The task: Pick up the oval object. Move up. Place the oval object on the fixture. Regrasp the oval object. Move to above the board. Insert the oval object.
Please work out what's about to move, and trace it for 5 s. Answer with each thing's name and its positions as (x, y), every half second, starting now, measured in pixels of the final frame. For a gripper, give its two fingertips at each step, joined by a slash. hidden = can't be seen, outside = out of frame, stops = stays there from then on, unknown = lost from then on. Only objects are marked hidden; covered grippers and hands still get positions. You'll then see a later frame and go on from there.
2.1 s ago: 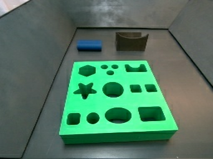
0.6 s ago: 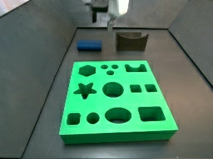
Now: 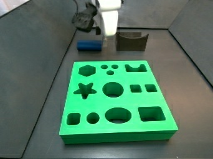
blue oval peg: (89, 45) (89, 45) (89, 45) (89, 45) (89, 46) (88, 43) (88, 37) (88, 28) (87, 13) (87, 1) (97, 0)
gripper: (106, 45)/(99, 36) (103, 53)/(102, 43) (94, 52)/(97, 42) (92, 51)/(94, 45) (92, 51)/(94, 47) (92, 50)/(93, 46) (92, 43)/(93, 39) (92, 33)/(93, 29) (91, 19)/(92, 15) (92, 6)/(93, 2) (105, 1)/outside

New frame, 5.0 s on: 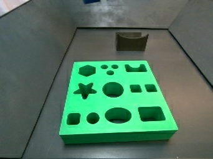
blue oval peg: (97, 0) (104, 0) (113, 1) (123, 1) (129, 1) (131, 3) (132, 15) (131, 30) (132, 35) stops
gripper: (105, 1)/outside outside outside (132, 1)/(122, 2) (136, 2)/(126, 2) (137, 6)/(128, 6) (135, 22)/(126, 22) (135, 36)/(126, 36) (139, 39)/(123, 39) (143, 30)/(124, 30) (146, 16)/(125, 15)

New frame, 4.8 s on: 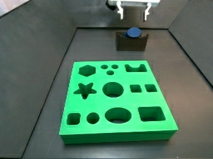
gripper: (144, 22)/(124, 22) (149, 7)/(127, 5) (153, 2)/outside (152, 2)/outside (151, 1)/outside outside outside outside (143, 16)/(122, 15) (141, 29)/(121, 29) (137, 36)/(126, 36)

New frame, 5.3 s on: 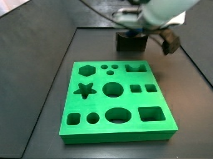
blue oval peg: (136, 30) (147, 12) hidden hidden hidden hidden hidden (106, 4) (112, 19) (113, 40) (116, 58)
gripper: (140, 32)/(131, 32) (152, 13)/(143, 13) outside outside outside outside outside outside (128, 8)/(103, 7) (125, 37)/(99, 36) (133, 58)/(106, 56)

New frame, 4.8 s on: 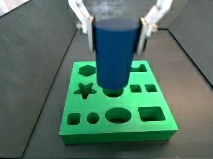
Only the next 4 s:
blue oval peg: (115, 53) (118, 66) (122, 79) (123, 88) (121, 92) (118, 96) (112, 98) (123, 103) (131, 113)
green board with shaped holes: (116, 98) (116, 98) (116, 98) (116, 98) (116, 98) (116, 98) (115, 99) (117, 99) (123, 100)
gripper: (130, 51)/(103, 50) (133, 67)/(108, 66) (139, 80)/(116, 79) (135, 89)/(113, 88) (138, 97)/(117, 96) (140, 96)/(119, 95) (124, 98)/(103, 97) (135, 102)/(114, 102) (141, 114)/(123, 114)

